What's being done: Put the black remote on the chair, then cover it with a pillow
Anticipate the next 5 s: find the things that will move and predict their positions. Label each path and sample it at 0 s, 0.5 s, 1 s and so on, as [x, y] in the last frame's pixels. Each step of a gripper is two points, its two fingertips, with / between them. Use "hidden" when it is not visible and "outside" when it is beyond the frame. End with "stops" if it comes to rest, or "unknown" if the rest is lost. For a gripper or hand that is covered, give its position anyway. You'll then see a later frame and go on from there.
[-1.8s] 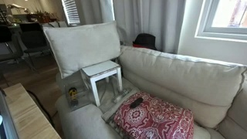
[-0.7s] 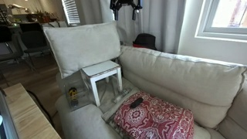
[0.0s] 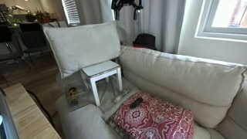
gripper: [135, 20]/[119, 20] [132, 24]/[116, 24] [126, 47]/[113, 46] [126, 48]/[114, 46] [126, 53]/[113, 51] [124, 83]/[112, 79] [123, 92]/[112, 87] [125, 93]/[114, 88] [131, 98]/[121, 91] [138, 101]/[128, 94] [142, 104]/[133, 97]

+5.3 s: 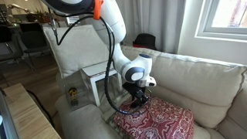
black remote: [136, 103] [137, 102] [136, 95] [124, 80] [112, 71] [108, 68] [101, 62] [95, 60] [95, 63] [96, 66] [98, 67]
gripper: [141, 106]/[133, 100] [141, 105]/[136, 102] [140, 99]/[136, 96] [129, 85]/[126, 81] [115, 75]/[112, 71] [113, 74]/[111, 70] [105, 66]/[102, 63] [99, 63]/[96, 60] [97, 67]/[95, 64] [99, 69]/[97, 66] [101, 69]/[99, 66]

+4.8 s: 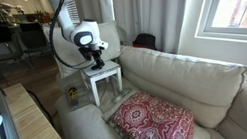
gripper: [101, 69]/[98, 66] [102, 69]/[99, 65] [105, 64]/[100, 59] [110, 50]/[103, 45] [109, 46]/[102, 41] [106, 27]/[99, 21] [94, 23]/[87, 17] [87, 25]/[80, 19] [86, 27]/[81, 24] [87, 27]/[82, 23] [87, 28]/[86, 27]

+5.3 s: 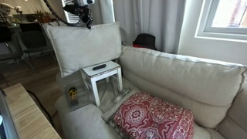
off-white pillow: [85, 47] [90, 48] [91, 51] [92, 53] [93, 55] [92, 55] [94, 58] [96, 60] [97, 62] [98, 64] [98, 64]
gripper: [90, 29]/[89, 28] [98, 33]/[97, 33] [102, 42]/[102, 42] [100, 46]/[99, 46] [101, 49]/[98, 47] [104, 51]/[97, 48] [106, 55]/[98, 53] [108, 57]/[100, 55] [112, 55]/[104, 54] [113, 45]/[106, 42] [106, 24]/[100, 19]

